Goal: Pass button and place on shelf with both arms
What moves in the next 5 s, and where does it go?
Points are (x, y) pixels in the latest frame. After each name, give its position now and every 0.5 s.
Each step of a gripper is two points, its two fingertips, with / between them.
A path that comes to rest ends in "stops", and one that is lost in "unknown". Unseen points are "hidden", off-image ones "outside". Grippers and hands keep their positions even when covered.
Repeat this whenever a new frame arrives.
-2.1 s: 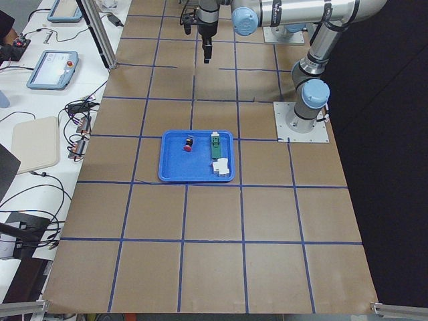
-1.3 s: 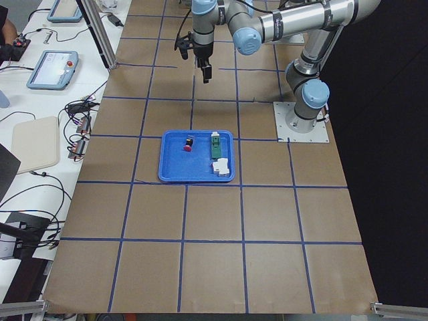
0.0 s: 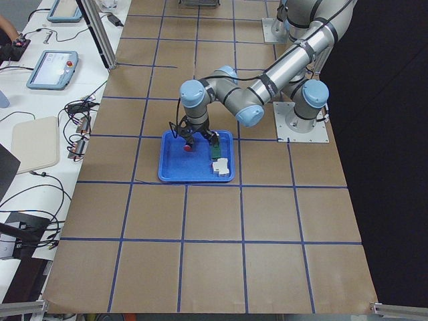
red and black push button: (189, 143) (189, 143) (189, 143) (189, 143) (188, 140) (187, 111) (187, 88) hidden hidden hidden hidden
black robot gripper: (191, 144)/(215, 142) (185, 147)/(206, 145) (184, 148)/(201, 146) (185, 146)/(197, 145) (186, 142)/(193, 142) (185, 113)/(193, 113) (185, 85)/(192, 85) (189, 59)/(195, 58) (193, 33)/(199, 32) (197, 9)/(201, 8) outside

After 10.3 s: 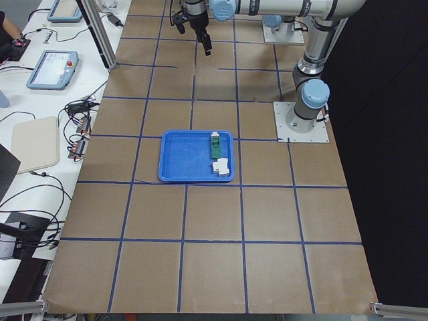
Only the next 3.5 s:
black robot gripper: (208, 56)/(210, 49) (203, 57)/(204, 51) (197, 58)/(198, 53) stops

